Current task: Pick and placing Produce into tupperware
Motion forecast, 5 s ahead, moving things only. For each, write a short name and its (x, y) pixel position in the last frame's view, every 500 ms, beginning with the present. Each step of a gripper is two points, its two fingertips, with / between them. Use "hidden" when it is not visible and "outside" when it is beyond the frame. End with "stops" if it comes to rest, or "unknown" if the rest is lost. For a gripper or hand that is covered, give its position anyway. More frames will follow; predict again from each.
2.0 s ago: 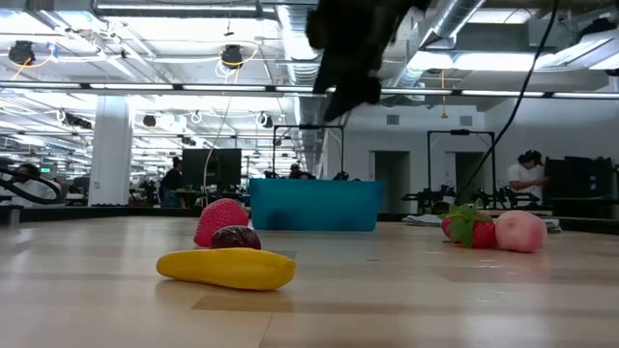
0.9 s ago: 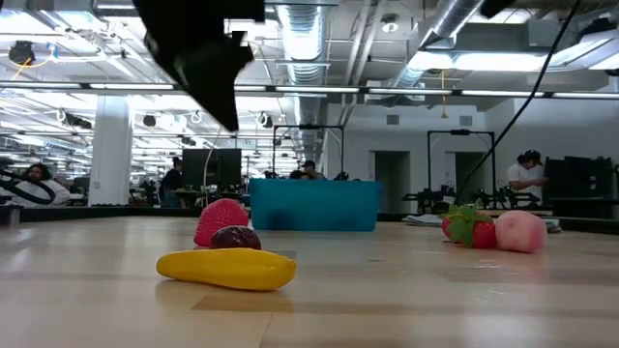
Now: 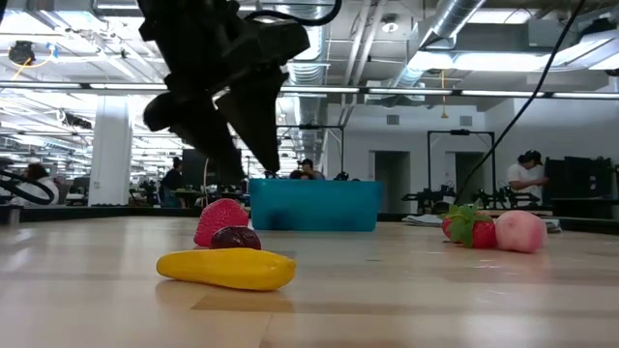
pinkish-red toy strawberry: (221, 224) (221, 224) (213, 226) (215, 226) (266, 218) (268, 225) (259, 225) (262, 225) (271, 226) (280, 227) (298, 226)
robot's left gripper: (245, 180)/(275, 173) (212, 204)/(243, 202) (210, 236)/(243, 236) (215, 244)/(237, 246) (269, 201)/(293, 200) (333, 158)/(339, 154) (285, 183)/(299, 179) (247, 194)/(263, 187) (243, 259)/(257, 268) (287, 247)/(304, 250) (302, 247)/(311, 247)

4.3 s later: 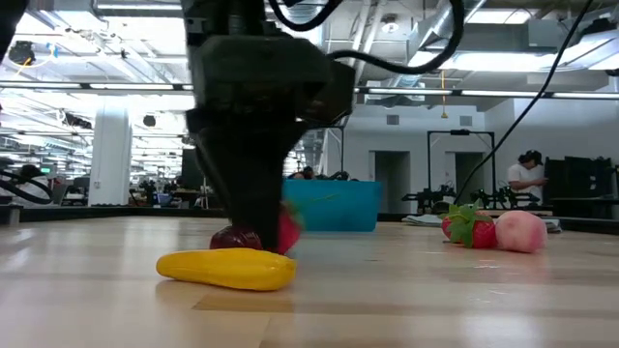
pinkish-red toy strawberry: (273, 227) (290, 227) (308, 226) (326, 225) (321, 224) (349, 226) (341, 226) (334, 226) stops
robot's left gripper: (263, 252)/(276, 258) (302, 245)/(315, 246) (311, 244)/(315, 244) (267, 251)/(268, 251) (279, 249)/(279, 249) (293, 183)/(290, 180) (336, 176)/(342, 170) (339, 175)/(344, 169) (339, 175)/(344, 170) (339, 176)/(343, 170) (344, 203)/(352, 195)
robot's right gripper: outside outside outside outside outside outside outside outside outside (535, 8)/(525, 45) outside/(530, 35)

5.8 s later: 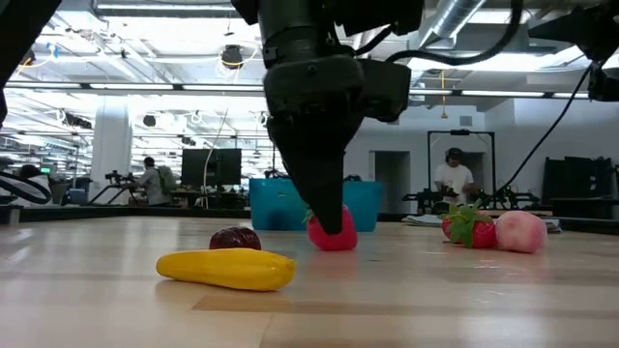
pinkish-red toy strawberry: (332, 226) (340, 226) (365, 199) (418, 107) hidden hidden hidden hidden (260, 27) (283, 96) (300, 156)
robot's left gripper: (330, 230)/(335, 233) (333, 241)/(335, 244) (346, 238)/(348, 239) (417, 91)/(427, 70) outside outside outside outside (259, 42)/(257, 47) (284, 102)/(285, 102) (304, 162)/(307, 162)

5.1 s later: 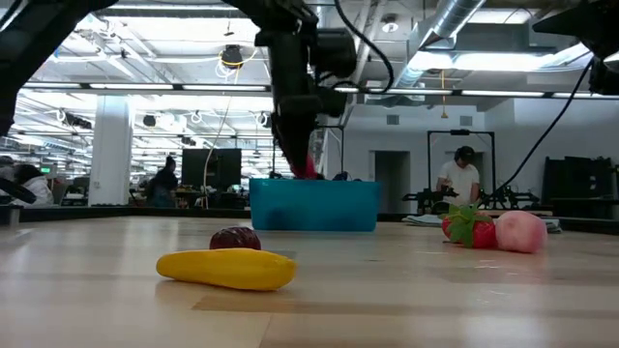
small pink toy peach: hidden hidden hidden hidden hidden hidden hidden (535, 230) (538, 224) (514, 168) (472, 83)
robot's left gripper: (299, 171)/(301, 171) (284, 174)/(290, 174) (290, 147)/(291, 146) (327, 21)/outside (284, 20)/(287, 3) (269, 2)/outside (258, 32)/(246, 16) (259, 33)/(248, 17) (260, 32)/(250, 16) (249, 40)/(234, 32) (258, 13)/outside
robot's right gripper: outside/(536, 27) outside/(535, 26) outside/(538, 23) (539, 46)/(536, 76) (546, 132)/(540, 148) (552, 179)/(529, 185) (542, 207)/(511, 205) (548, 250)/(513, 242) (537, 237)/(525, 236) (491, 152)/(486, 159) (447, 49)/(444, 63)

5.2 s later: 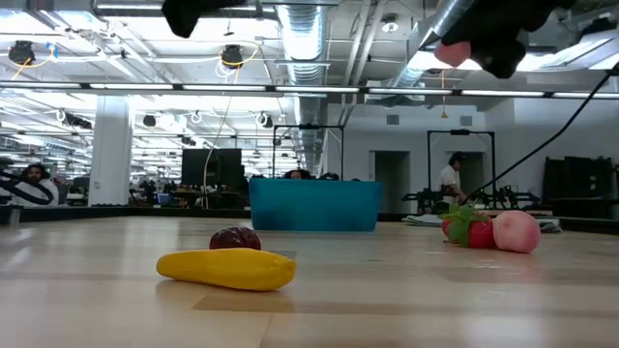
small pink toy peach: (455, 49) hidden hidden (440, 17) (384, 69) (338, 113) (328, 139) hidden hidden hidden hidden
robot's left gripper: outside outside (189, 20)/outside (189, 31)/outside (191, 40)/outside (191, 44)/(185, 6) (191, 43)/(183, 4) (190, 48)/(183, 10) (189, 52)/(181, 13) (180, 67)/(159, 19) (174, 123)/(145, 74)
robot's right gripper: (443, 44)/(441, 58) outside outside outside (366, 52)/(368, 62) (327, 111)/(329, 113) (317, 139)/(320, 143) (321, 142)/(328, 149) (313, 65)/(316, 84) outside/(344, 21) outside

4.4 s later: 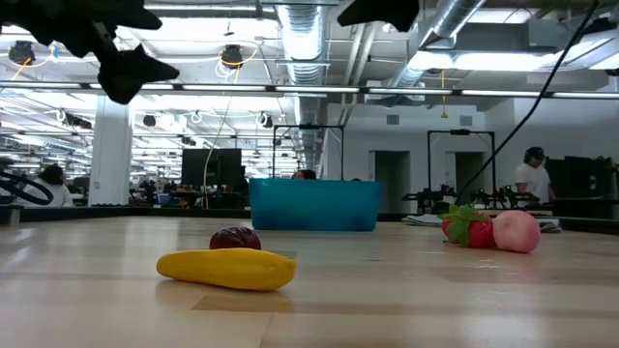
dark red toy cherry: (235, 247) (235, 247) (235, 247) (235, 247) (235, 247) (235, 247) (242, 249) (255, 251) (267, 253) (258, 190) (249, 127)
yellow toy squash: (226, 269) (226, 269) (226, 269) (226, 269) (226, 269) (226, 269) (211, 280) (185, 298) (160, 317) stops
robot's left gripper: (178, 72)/(160, 26) (172, 116)/(145, 69) (195, 174)/(161, 131) (233, 198)/(207, 163) (235, 205)/(215, 167) (244, 201)/(231, 165) (294, 271)/(272, 228) (285, 273)/(267, 268) (284, 275)/(277, 277) (305, 247)/(303, 248) (296, 82)/(297, 83)
robot's right gripper: outside/(339, 23) outside outside outside outside outside outside outside outside outside outside

